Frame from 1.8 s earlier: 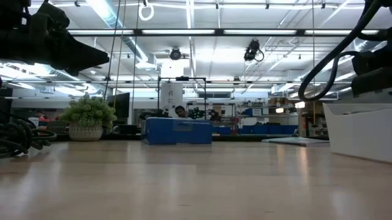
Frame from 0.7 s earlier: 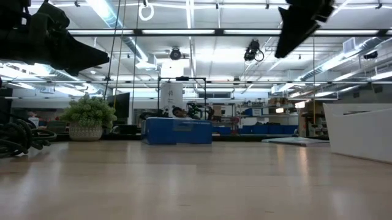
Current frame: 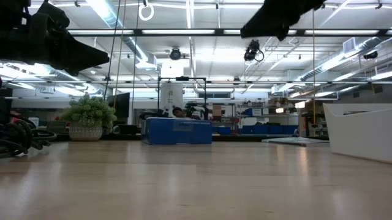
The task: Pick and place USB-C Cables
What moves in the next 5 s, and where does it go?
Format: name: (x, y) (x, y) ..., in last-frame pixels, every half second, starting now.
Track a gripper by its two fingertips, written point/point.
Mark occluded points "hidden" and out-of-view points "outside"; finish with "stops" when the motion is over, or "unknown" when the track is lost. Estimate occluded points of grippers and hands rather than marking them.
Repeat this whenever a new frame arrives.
black coiled cable bundle: (18, 138) (18, 138) (18, 138) (18, 138) (18, 138) (18, 138) (18, 138) (19, 138) (32, 126) (86, 76) (158, 24)
robot's left gripper: (108, 59)/(106, 56) (107, 58)/(106, 48) (109, 37)/(107, 24) (94, 24)/(96, 7) outside outside outside/(20, 105) outside/(25, 139) outside (32, 113)/(34, 111) (171, 9)/(174, 7)
robot's right gripper: (240, 35)/(241, 38) outside outside outside outside outside outside outside outside outside outside

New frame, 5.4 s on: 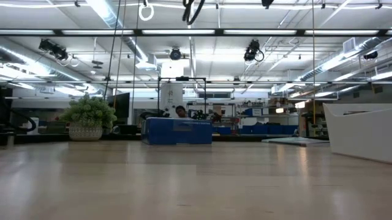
black coiled cable bundle: (194, 4) (207, 2) (217, 1) (221, 1) (227, 2) (245, 7) (291, 24) (344, 57) (373, 86) (373, 99) (376, 110)
robot's right gripper: outside outside outside outside outside outside (264, 15)/(265, 25) (329, 51)/(334, 63) (383, 79)/(390, 86) outside (387, 103)/outside

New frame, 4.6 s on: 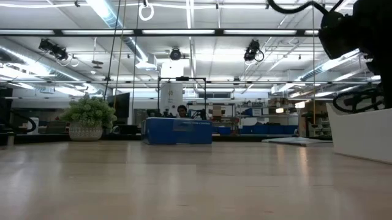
black coiled cable bundle: (373, 101) (376, 112) (381, 125) (383, 129) stops
white plastic bin: (366, 131) (367, 131) (372, 131) stops
robot's left gripper: outside outside outside outside outside outside outside outside outside (117, 4)/outside (115, 24)/(117, 20)
robot's right gripper: outside (389, 108)/outside outside outside outside (344, 52)/(344, 67) outside/(310, 9) outside outside outside outside/(304, 6)

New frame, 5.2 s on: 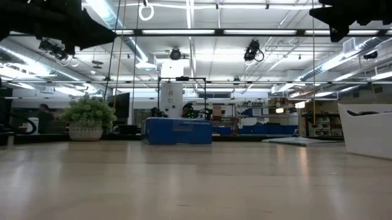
robot's left gripper: (112, 37)/(115, 33) (107, 42)/(109, 38) (99, 39)/(99, 35) (96, 38)/(92, 34) (98, 46)/(94, 42) (105, 57)/(103, 54) (104, 59)/(102, 55) (102, 55)/(98, 52) stops
robot's right gripper: outside/(309, 12) (322, 10)/(314, 21) (325, 8)/(316, 19) (327, 11)/(316, 22) (323, 17)/(314, 26) (322, 20)/(313, 29) (324, 40)/(314, 46) (336, 32)/(321, 41) (326, 41)/(314, 48) stops

